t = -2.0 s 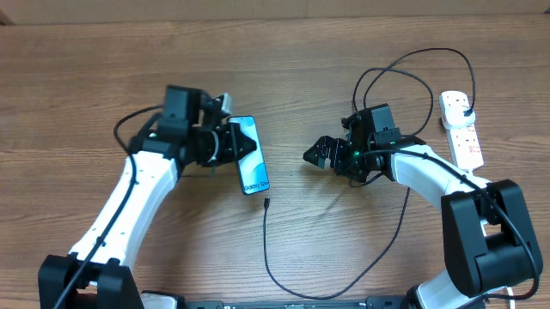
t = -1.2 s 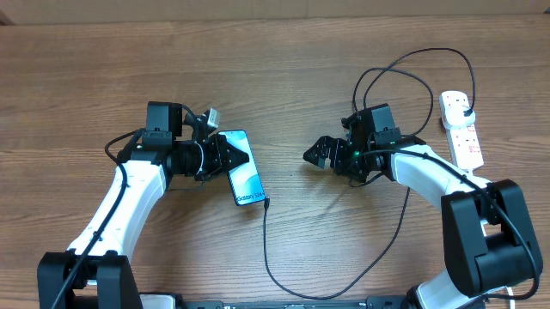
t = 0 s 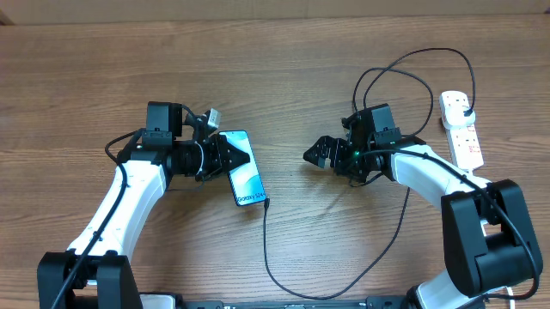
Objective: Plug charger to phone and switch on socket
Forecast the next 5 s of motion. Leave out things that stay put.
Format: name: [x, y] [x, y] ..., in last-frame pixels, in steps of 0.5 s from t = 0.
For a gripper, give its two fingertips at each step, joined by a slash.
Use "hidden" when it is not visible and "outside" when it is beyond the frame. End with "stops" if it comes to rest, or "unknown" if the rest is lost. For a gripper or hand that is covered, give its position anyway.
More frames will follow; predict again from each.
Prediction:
Galaxy smartphone: [242, 167] [242, 167] [242, 167] [242, 167] [242, 167] [242, 167] [242, 167] [242, 168] [240, 169] [239, 164] [235, 154]
robot's left gripper: [247, 158]/[247, 158] [247, 158]/[247, 158] [247, 158]/[247, 158] [247, 158]/[247, 158] [247, 158]/[247, 158] [247, 158]/[247, 158] [247, 158]/[247, 158] [247, 158]/[247, 158] [244, 160]/[245, 160] [243, 158]/[244, 158] [244, 136]/[244, 136]
robot's right gripper: [308, 158]/[336, 169] [308, 158]/[336, 169] [308, 158]/[336, 169] [308, 158]/[336, 169] [308, 158]/[336, 169] [308, 158]/[336, 169] [308, 158]/[336, 169] [308, 158]/[336, 169] [308, 158]/[336, 169] [308, 158]/[336, 169] [302, 173]/[320, 179]

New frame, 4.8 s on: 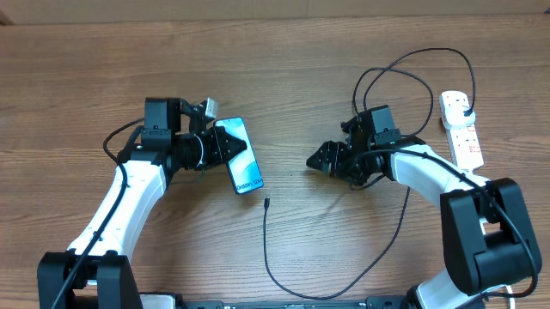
Galaxy smartphone: [239, 155] [230, 152] [221, 149] [214, 147] stops
robot's left gripper: [244, 145]/[244, 145] [234, 130]/[234, 130] [214, 136]/[214, 136] stops
robot's right gripper: [309, 165]/[330, 173] [289, 177]/[309, 182] [271, 192]/[294, 194] [263, 207]/[283, 208] [265, 203]/[284, 206] [255, 200]/[289, 204] stops

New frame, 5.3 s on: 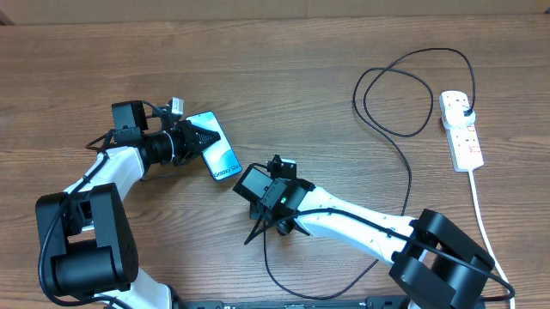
robot's right gripper: [259, 204]/[282, 207] [263, 214]/[277, 216] [280, 219]/[282, 219] [278, 219]/[286, 220] [281, 220]/[283, 220] [276, 220]/[276, 220] [267, 224]/[267, 224] [264, 224]/[271, 224] [263, 223]/[273, 222] [274, 216]/[276, 216] [277, 218]/[277, 218]

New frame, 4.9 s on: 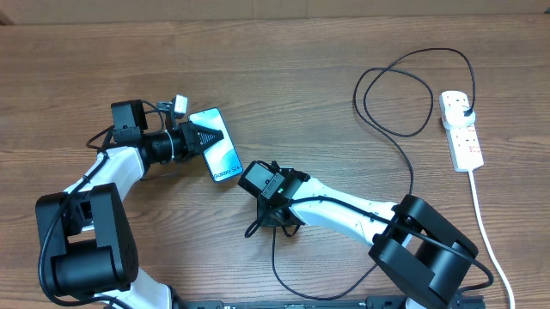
Galaxy smartphone: [216, 144] [217, 144] [219, 143] [214, 150] [209, 157] [208, 160] [210, 162] [211, 163] [220, 167] stops
robot's left gripper: [221, 135]/[221, 135] [226, 134]/[226, 134] [226, 134]/[227, 134] [226, 134]/[227, 134] [216, 140]/[216, 140] [216, 156]/[216, 156] [219, 158]/[219, 158] [217, 152]/[217, 152] [228, 156]/[228, 156] stops
robot's right gripper: [277, 217]/[277, 217] [265, 222]/[265, 222] [238, 229]/[238, 229] [236, 222]/[236, 222] [237, 220]/[237, 220] [252, 230]/[252, 230] [251, 226]/[251, 226] [245, 236]/[245, 236] [242, 238]/[242, 238] [242, 230]/[242, 230] [242, 227]/[242, 227]

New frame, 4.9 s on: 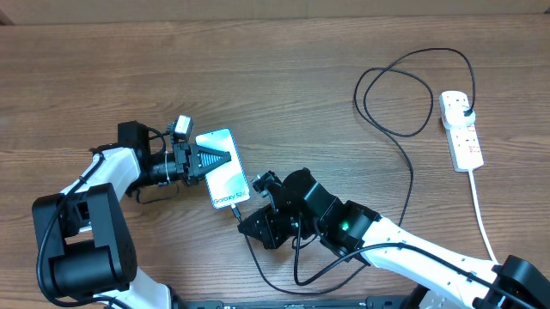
robot's left gripper: [229, 156]/[229, 156] [229, 156]/[229, 155] [229, 155]/[229, 155] [229, 155]/[229, 155] [229, 155]/[229, 155] [228, 154]/[228, 154] [232, 154]/[232, 154] [234, 154]/[234, 154] [237, 156]/[237, 156] stops
robot's right gripper: [242, 227]/[242, 227] [240, 227]/[240, 227] [241, 223]/[241, 223] [239, 219]/[239, 219] [237, 218]/[237, 218] [237, 215]/[237, 215] [238, 215]/[238, 215] [238, 215]/[238, 215] stops

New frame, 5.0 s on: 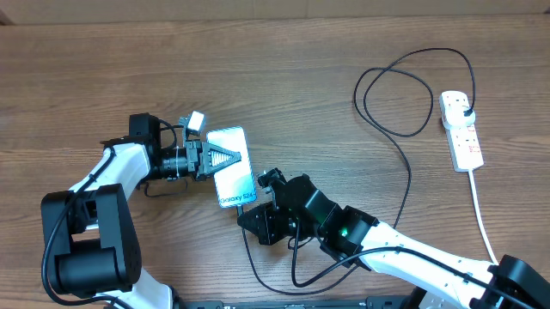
Galaxy smartphone: [231, 167] [231, 166] [235, 168] [241, 172] [249, 171] [256, 167] [260, 155] [262, 156] [268, 161] [288, 162] [297, 165]
black charger cable plug: [241, 210] [241, 209] [243, 212] [247, 217] [253, 218] [258, 216] [261, 207] [262, 208] [266, 209] [280, 206] [288, 206]
robot's left gripper: [240, 157]/[240, 157] [240, 156]/[240, 156] [244, 159]/[244, 159] [250, 162]/[250, 162] [263, 167]/[263, 167] [267, 157]/[267, 157] [271, 146]/[271, 146] [271, 145]/[271, 144] [262, 143]/[273, 140] [232, 143]/[258, 139] [199, 146]/[235, 142]
robot's right gripper: [241, 218]/[241, 218] [242, 216]/[242, 216] [235, 215]/[252, 208] [251, 193]/[269, 185] [254, 198]/[263, 192] [262, 187]/[267, 185] [261, 185]/[263, 183] [262, 183]/[262, 183] [266, 187]/[266, 187] [289, 186]/[289, 186] [294, 187]/[294, 187]

